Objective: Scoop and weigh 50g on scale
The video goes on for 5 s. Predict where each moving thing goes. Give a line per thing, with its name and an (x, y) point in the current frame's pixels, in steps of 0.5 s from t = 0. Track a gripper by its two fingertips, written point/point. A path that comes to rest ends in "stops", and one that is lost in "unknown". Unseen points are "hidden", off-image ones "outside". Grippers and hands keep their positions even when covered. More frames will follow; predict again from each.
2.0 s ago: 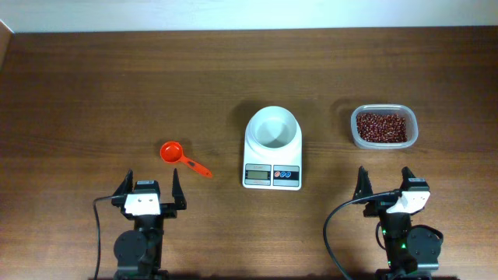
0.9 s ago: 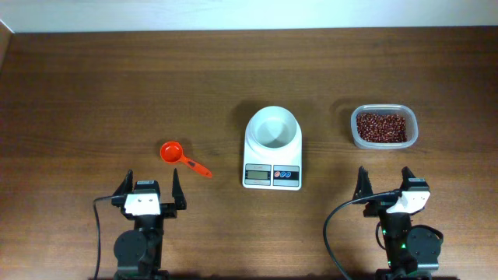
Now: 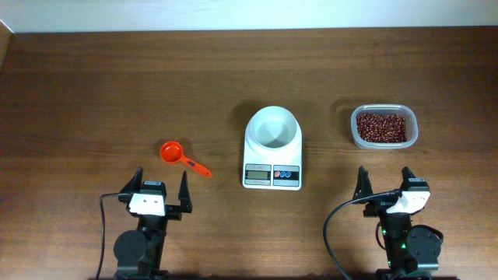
orange measuring scoop: (181, 158) (181, 158) (181, 158) (181, 158) (181, 158) (181, 158) (181, 158) (180, 156) (179, 154) (184, 163) (198, 179)
robot's left gripper: (142, 169)/(184, 172) (151, 172)/(192, 178) (141, 171)/(185, 175) (157, 150)/(198, 157) (159, 155)/(195, 150) (154, 161)/(172, 146) (161, 160)/(168, 153) (168, 152)/(168, 152) (161, 158)/(162, 157) (167, 178)/(167, 178) (175, 186)/(175, 186)

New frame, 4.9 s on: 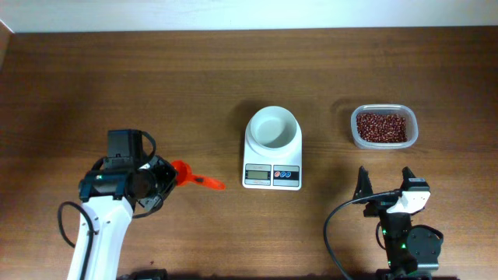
orange measuring scoop: (192, 177) (219, 188) (232, 193) (232, 192) (231, 191) (231, 191) (233, 192) (235, 193) (240, 198) (240, 198) (246, 200)
robot's left gripper: (174, 183)/(175, 182) (204, 194)/(204, 194) (210, 194)/(210, 194) (208, 192)/(209, 192) (206, 191)/(206, 191) (206, 191)/(206, 191) (204, 195)/(204, 195) (206, 197)/(206, 196) (219, 204)/(219, 204) (220, 205)/(220, 205) (227, 204)/(228, 204)
robot's right gripper: (363, 168)/(403, 169) (363, 168)/(403, 169) (363, 168)/(403, 169) (363, 168)/(403, 169) (360, 169)/(399, 168) (321, 198)/(331, 190) (314, 181)/(326, 186) (279, 196)/(292, 195) (248, 197)/(256, 197) (249, 199)/(253, 199) (249, 202)/(252, 202)

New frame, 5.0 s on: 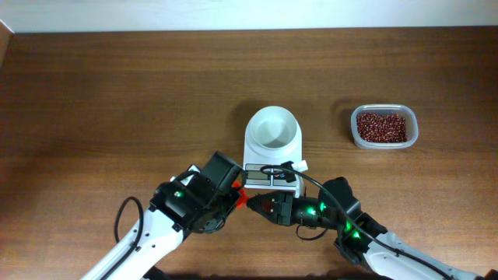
orange measuring scoop: (246, 200) (247, 201) (247, 203) (247, 205) (257, 198) (288, 170) (297, 166) (307, 156) (322, 146) (336, 137) (345, 136)
robot's left gripper: (227, 204)/(228, 204) (225, 207)/(225, 207) (218, 216)/(232, 199) (206, 219)/(235, 191) (183, 198)/(216, 174) (196, 193)/(220, 178) (258, 187)/(258, 187) (272, 170)/(272, 170) (273, 173)/(273, 173) (276, 175)/(276, 175) (275, 171)/(275, 171)
robot's right gripper: (249, 202)/(252, 202) (250, 203)/(250, 203) (251, 204)/(251, 204) (254, 208)/(254, 208) (266, 200)/(266, 200) (299, 176)/(299, 176) (309, 174)/(309, 174) (325, 153)/(325, 153) (345, 140)/(345, 141) (344, 143)/(344, 143) (352, 143)/(352, 144)

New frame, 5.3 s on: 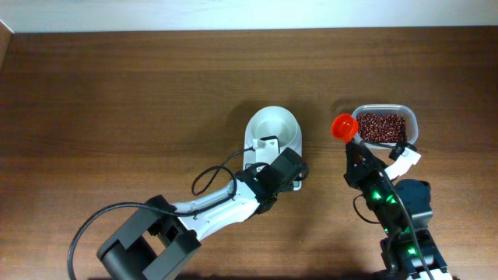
orange measuring scoop: (349, 137) (349, 137) (349, 137) (349, 137) (350, 141) (352, 147) (357, 158) (357, 163) (354, 164) (345, 168) (340, 169)
robot's left gripper: (276, 169)/(276, 169) (278, 172)/(278, 172) (279, 173)/(279, 173) (278, 170)/(278, 170) (268, 174)/(268, 174) (176, 147)/(218, 142) (188, 157)/(224, 184) (203, 162)/(229, 198) (201, 156)/(223, 194) stops
robot's right gripper: (351, 144)/(351, 144) (351, 144)/(351, 144) (351, 144)/(351, 144) (351, 144)/(351, 144) (350, 145)/(351, 145) (352, 145)/(352, 145) (361, 163)/(361, 163) (356, 172)/(357, 172) (358, 172)/(358, 172) (346, 170)/(346, 170) (347, 173)/(347, 173)

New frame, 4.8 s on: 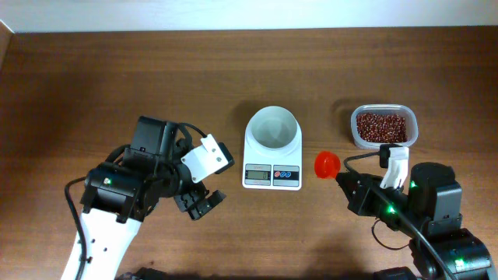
orange measuring scoop: (335, 172) (349, 166) (356, 156) (366, 151) (369, 130) hidden hidden hidden (398, 130) (397, 132) (395, 133)
robot's right gripper: (339, 176)/(339, 176) (353, 170)/(353, 170) (357, 160)/(358, 160) (367, 156)/(367, 156) (369, 136)/(369, 136) (386, 134)/(387, 134) (389, 123)/(390, 123) (393, 130)/(393, 130) (398, 133)/(398, 133) (400, 135)/(400, 136) (395, 134)/(395, 134)

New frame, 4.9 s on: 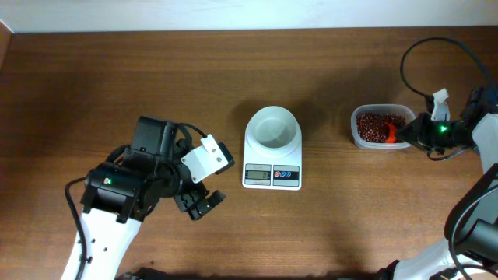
orange measuring scoop: (395, 133) (395, 133) (398, 133) (399, 133) (400, 132) (399, 126) (416, 126) (414, 119) (385, 114) (327, 115) (306, 119)
robot's right gripper: (395, 135)/(395, 135) (397, 134)/(397, 134) (396, 134)/(396, 135) (405, 136)/(405, 136) (403, 135)/(403, 135) (405, 127)/(405, 127) (424, 130)/(424, 130) (424, 123)/(424, 124) (399, 116)/(399, 116) (333, 117)/(333, 117) (319, 118)/(319, 118)

